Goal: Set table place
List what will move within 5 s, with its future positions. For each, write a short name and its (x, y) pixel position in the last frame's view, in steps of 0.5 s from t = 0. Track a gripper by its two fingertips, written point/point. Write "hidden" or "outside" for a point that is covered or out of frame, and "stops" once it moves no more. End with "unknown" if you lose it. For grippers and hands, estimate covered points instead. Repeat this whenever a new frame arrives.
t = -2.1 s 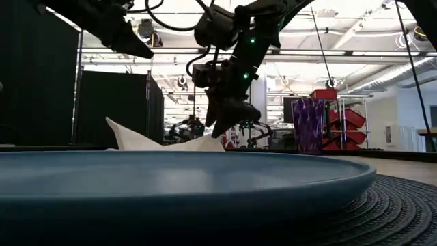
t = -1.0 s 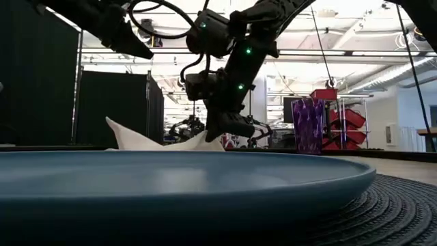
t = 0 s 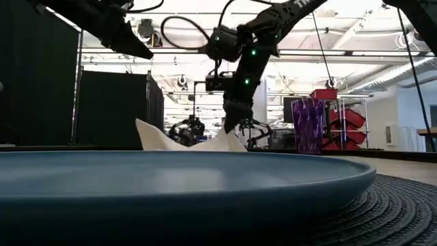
left gripper: (152, 59)/(154, 55) (152, 59)/(154, 55) (148, 74)/(153, 71) (143, 106)/(152, 103) (141, 117)/(150, 113) (141, 130)/(147, 124) (146, 136)/(150, 130) stops
right gripper: (227, 133)/(225, 129) (222, 121)/(221, 118) (224, 120)/(222, 117) (221, 120)/(218, 117) (219, 131)/(216, 128) (217, 142)/(214, 139) (217, 146)/(214, 143) (223, 152)/(220, 149) stops

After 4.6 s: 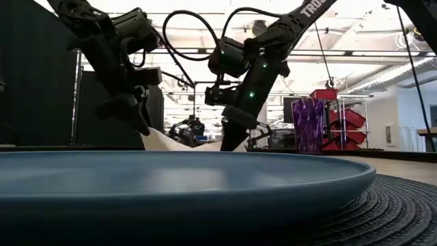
white cloth napkin: (191, 145) (192, 145) (192, 145) (192, 145) (193, 145) (193, 145) (195, 142) (196, 137) (202, 128) (200, 121) (197, 120)
left gripper: (147, 135)/(151, 131) (147, 135)/(151, 131) (148, 135)/(151, 131) (148, 135)/(151, 131) (148, 135)/(151, 131) (148, 135)/(151, 131) (153, 131)/(156, 126) (160, 125)/(162, 121) (170, 108)/(172, 106) (178, 92)/(180, 89) (179, 90)/(181, 87)
right gripper: (224, 154)/(221, 151) (222, 153)/(219, 150) (223, 153)/(220, 150) (224, 154)/(221, 150) (224, 154)/(222, 150) (223, 153)/(221, 150) (228, 142)/(226, 139) (235, 128)/(232, 125) (233, 101)/(231, 99) (234, 94)/(232, 92) (234, 94)/(231, 92)

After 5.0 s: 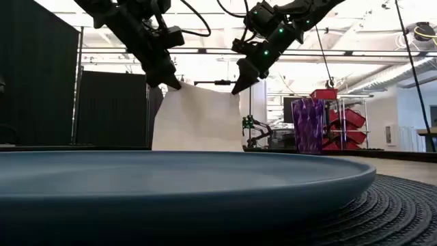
white cloth napkin: (197, 120) (195, 121) (176, 128) (176, 128) (178, 125) (184, 123) (191, 120) (198, 118) (207, 116) (216, 114) (223, 115)
left gripper: (179, 90)/(181, 87) (178, 90)/(180, 87) (178, 91)/(180, 88) (178, 91)/(180, 88) (180, 86)/(182, 83) (180, 84)/(183, 81) (181, 82)/(184, 79) (182, 79)/(185, 77) (180, 82)/(183, 79) (178, 85)/(181, 82) (179, 91)/(182, 88)
right gripper: (234, 94)/(231, 92) (231, 93)/(229, 90) (226, 91)/(221, 85) (200, 105)/(197, 101) (203, 131)/(200, 127) (211, 117)/(208, 114) (218, 104)/(216, 101) (226, 91)/(224, 88) (237, 87)/(234, 84) (247, 84)/(245, 81) (256, 87)/(253, 85)

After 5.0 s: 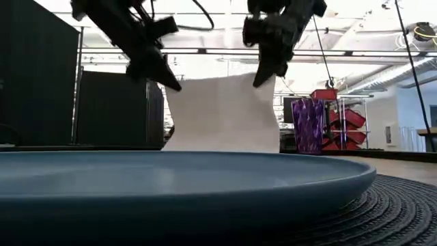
white cloth napkin: (223, 115) (227, 128) (228, 134) (225, 144) (220, 152) stops
left gripper: (179, 91)/(182, 88) (182, 115)/(184, 113) (179, 119)/(183, 116) (177, 122)/(180, 118) (170, 125)/(175, 120) (159, 136)/(166, 132) (156, 147)/(175, 143) (157, 149)/(185, 145) (156, 150)/(180, 147) (157, 152)/(172, 150) (161, 152)/(169, 150)
right gripper: (256, 87)/(253, 85) (256, 107)/(253, 105) (254, 106)/(251, 103) (258, 108)/(254, 105) (272, 115)/(268, 112) (291, 122)/(287, 119) (306, 121)/(303, 118) (309, 118)/(306, 115) stops

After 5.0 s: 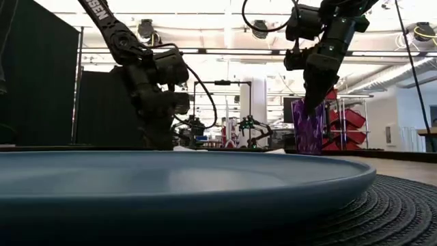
white cloth napkin: (221, 151) (181, 147) (90, 141) (58, 148) (44, 151) (33, 151) (29, 151) (26, 151) (23, 151) (19, 151) (16, 151)
left gripper: (161, 152)/(169, 150) (135, 139)/(140, 137) (39, 122)/(45, 120) outside outside outside outside outside outside outside outside
right gripper: (307, 117)/(305, 114) (307, 117)/(304, 114) (305, 116)/(303, 114) (306, 116)/(303, 112) (329, 109)/(320, 109) (354, 107)/(337, 110) (359, 106)/(340, 110) (358, 106)/(338, 109) (348, 106)/(331, 108) (332, 105)/(319, 106) (316, 105)/(308, 105)

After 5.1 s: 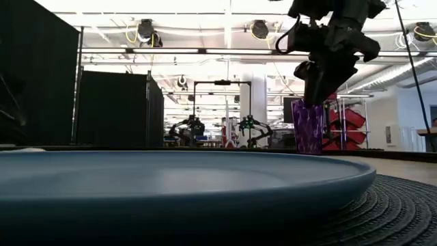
left gripper: outside outside (102, 35)/(107, 32) (175, 70)/(180, 66) (235, 98)/(242, 97) (260, 124)/(269, 124) (268, 142)/(275, 139) (270, 146)/(276, 142) (270, 146)/(276, 144) (266, 150)/(274, 148) (264, 152)/(272, 150)
right gripper: (313, 105)/(306, 105) (309, 105)/(302, 104) (293, 92)/(285, 91) (317, 88)/(311, 87) (322, 83)/(322, 75) (306, 70)/(311, 54) (302, 60)/(306, 42) stops

